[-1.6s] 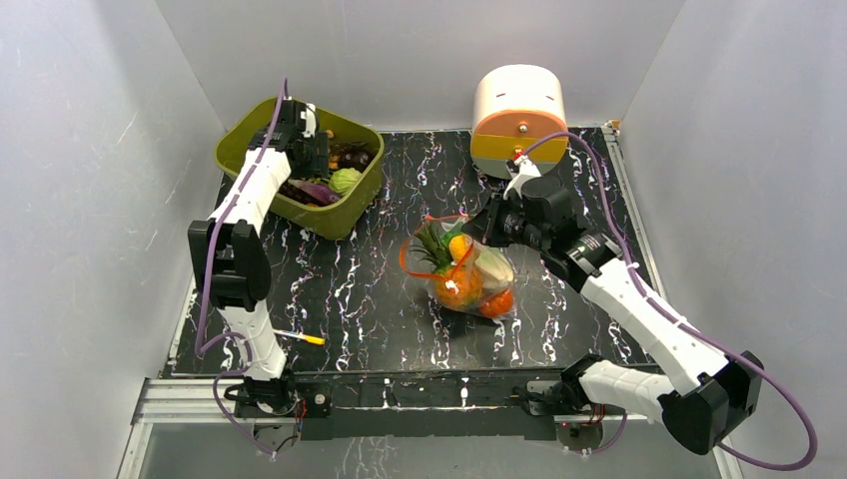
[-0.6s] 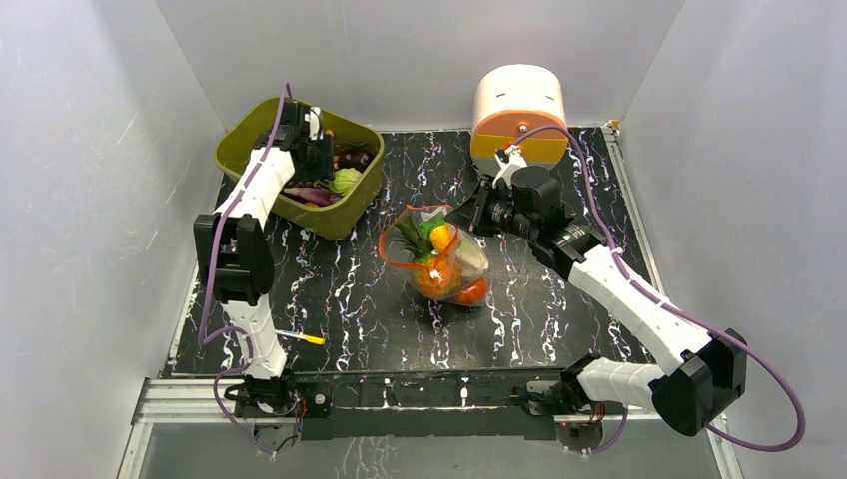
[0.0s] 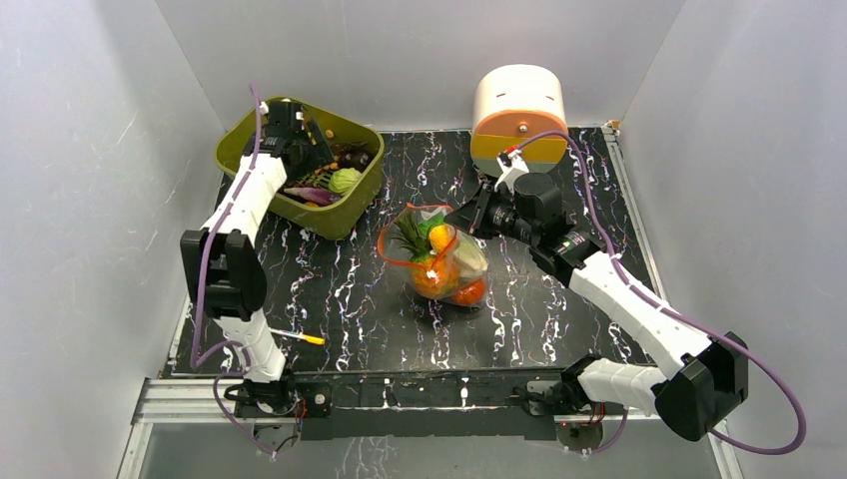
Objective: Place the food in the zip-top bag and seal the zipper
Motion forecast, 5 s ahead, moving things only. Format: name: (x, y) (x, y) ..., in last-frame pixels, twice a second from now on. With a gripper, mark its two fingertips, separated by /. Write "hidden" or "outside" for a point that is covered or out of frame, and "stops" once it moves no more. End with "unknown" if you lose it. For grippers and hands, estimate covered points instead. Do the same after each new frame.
purple toy eggplant: (311, 195) (312, 195) (313, 195) (317, 190) (320, 180) (313, 164) (337, 168) (361, 172) (395, 185) (416, 194) (412, 207)
robot's left gripper: (304, 175)/(327, 162) (299, 179)/(316, 156) (304, 200)/(319, 176) (319, 190)/(324, 182) (315, 181)/(321, 173) (300, 157)/(308, 149) (322, 149)/(331, 145) (364, 167)/(369, 165) (403, 178)/(407, 181) (415, 195)/(421, 200) (405, 191)/(410, 195)

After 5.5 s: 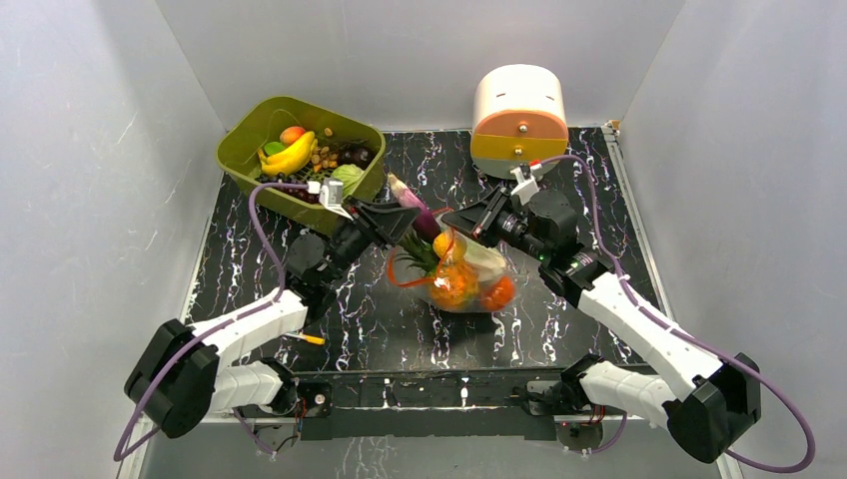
clear zip-top bag with orange zipper and toy food: (455, 266) (453, 267) (439, 273) (459, 293) (451, 280) (441, 254) (438, 253) (443, 270) (439, 260) (445, 265) (444, 271)
purple toy eggplant: (416, 210) (412, 214) (426, 222) (440, 236) (439, 236) (434, 232) (431, 234) (429, 239) (430, 239) (431, 240) (431, 246)
robot's left gripper: (413, 205)/(418, 207) (411, 211)/(414, 211) (424, 218)/(429, 218) (444, 237)/(450, 239) (432, 234)/(436, 233) (429, 247)/(440, 245) (413, 242)/(427, 240) (395, 230)/(411, 229) (399, 229)/(412, 229) (406, 233)/(407, 233) (424, 242)/(424, 242)
robot's right gripper: (443, 216)/(443, 216) (445, 216)/(445, 216) (451, 239)/(451, 239) (450, 239)/(450, 239) (443, 225)/(443, 225) (442, 222)/(442, 222) (447, 224)/(447, 224) (448, 225)/(448, 225) (450, 227)/(450, 227) (449, 229)/(449, 229) (435, 236)/(435, 236)

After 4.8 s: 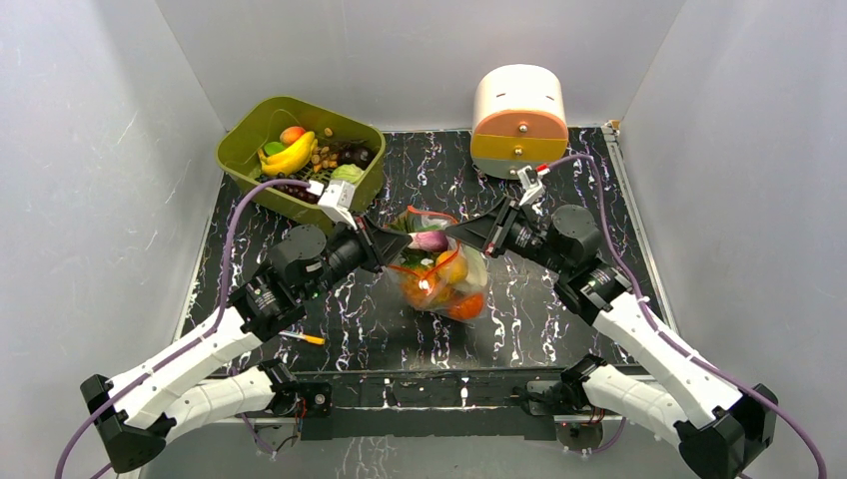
clear zip-top bag with orange zipper and toy food: (441, 265) (447, 281) (437, 273) (428, 266) (429, 258) (448, 251) (434, 252) (440, 261) (444, 267) (450, 253) (455, 240)
purple toy eggplant: (429, 242) (435, 252) (434, 248) (432, 244) (434, 237) (441, 225) (444, 226) (457, 238) (467, 248) (469, 239) (471, 231)
robot's left gripper: (408, 235)/(408, 235) (428, 244)/(428, 244) (437, 244)/(438, 244) (430, 250)/(440, 251) (390, 239)/(406, 243) (409, 255)/(423, 261) (423, 251)/(424, 251) (437, 255)/(437, 255) (436, 269)/(436, 269) (432, 273)/(432, 274) (423, 250)/(424, 251)
robot's right gripper: (446, 230)/(446, 230) (433, 237)/(433, 237) (434, 235)/(434, 235) (437, 234)/(437, 234) (450, 218)/(450, 218) (454, 209)/(454, 209) (454, 211)/(454, 211) (471, 233)/(479, 238) (478, 219)/(490, 219) (475, 235)/(481, 234) (492, 186)/(492, 186)

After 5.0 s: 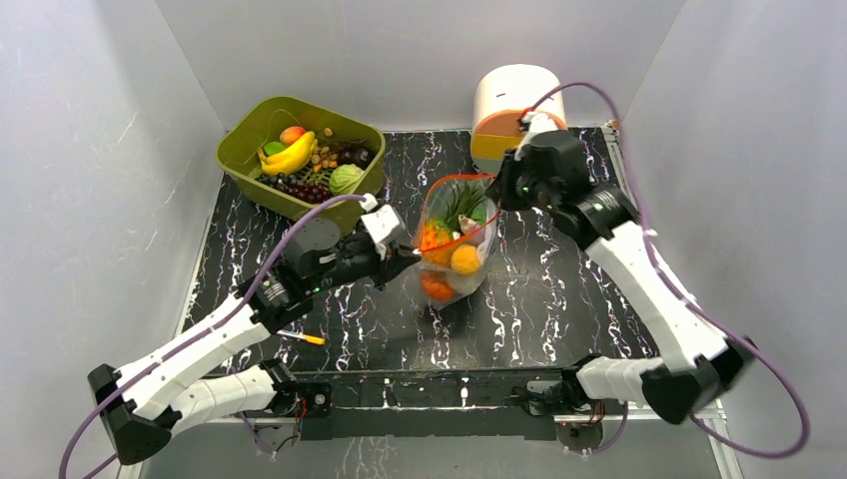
clear zip-top bag with orange zipper and toy food: (455, 239) (456, 255) (456, 270) (455, 278) (454, 278) (452, 277) (450, 277) (443, 281) (434, 288) stops
purple toy eggplant: (471, 230) (474, 248) (478, 266) (478, 274) (477, 274) (474, 275) (471, 276) (463, 286) (452, 300) (455, 292) (461, 284)
robot's left gripper: (420, 256)/(421, 256) (428, 247)/(428, 248) (432, 268)/(432, 268) (435, 275)/(435, 276) (435, 274)/(435, 275) (435, 274)/(435, 275) (433, 275)/(433, 275) (433, 274)/(434, 275) (433, 277)/(434, 278) stops
robot's right gripper: (488, 191)/(488, 191) (505, 196)/(505, 196) (511, 219)/(513, 220) (495, 224)/(504, 221) (478, 270)/(484, 269) (476, 265)/(479, 264) (468, 296)/(471, 295) (472, 263)/(476, 262) (456, 265)/(460, 264) (446, 289)/(451, 287) (459, 268)/(470, 256)

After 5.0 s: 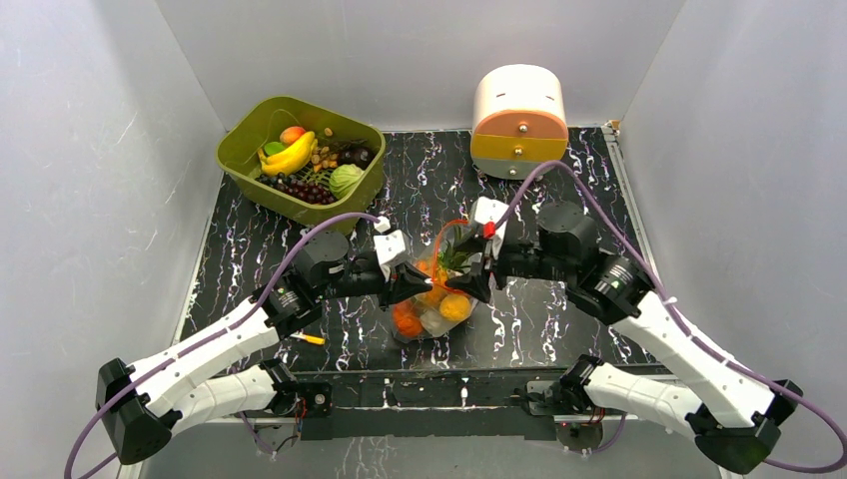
robot's left gripper: (432, 284)/(432, 285) (431, 285)/(432, 286) (429, 286)/(429, 287) (416, 275)/(421, 290) (427, 286)/(428, 289) (431, 288)/(431, 288) (431, 290)/(431, 290) (426, 289)/(426, 289) (425, 281)/(427, 287) (438, 293)/(439, 297) (435, 293)/(435, 293)
robot's right gripper: (445, 280)/(452, 250) (434, 293)/(430, 264) (433, 290)/(430, 276) (437, 282)/(437, 282) (435, 279)/(435, 279) (435, 287)/(435, 286) (427, 290)/(427, 285) (428, 286)/(428, 285) (443, 289)/(443, 288) stops

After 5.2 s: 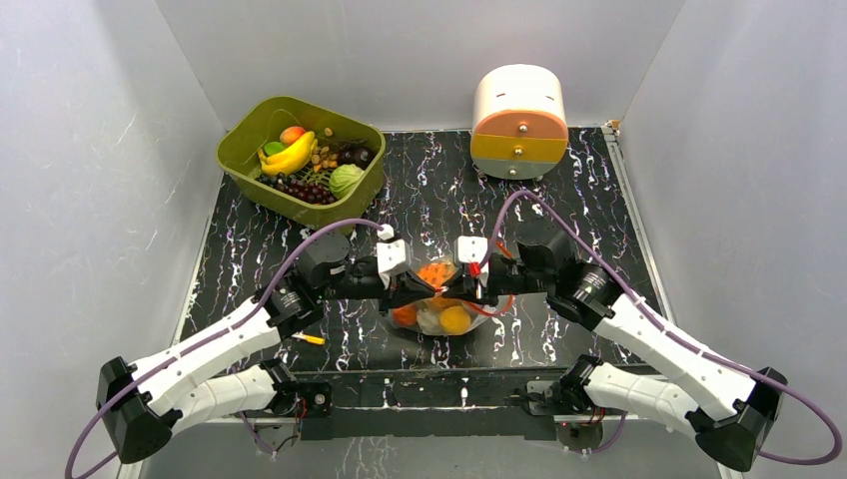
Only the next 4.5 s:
robot's left gripper: (435, 293)/(435, 293) (433, 282)/(435, 291) (446, 293)/(446, 295) (444, 289)/(444, 289) (445, 282)/(448, 294) (448, 297)/(448, 297) (445, 285)/(445, 285) (444, 280)/(448, 294) (453, 299)/(453, 300) (448, 293)/(448, 293)
robot's right gripper: (441, 291)/(441, 290) (449, 295)/(449, 294) (444, 295)/(444, 294) (451, 299)/(451, 298) (454, 299)/(454, 298) (447, 295)/(447, 294) (453, 293)/(453, 292) stops

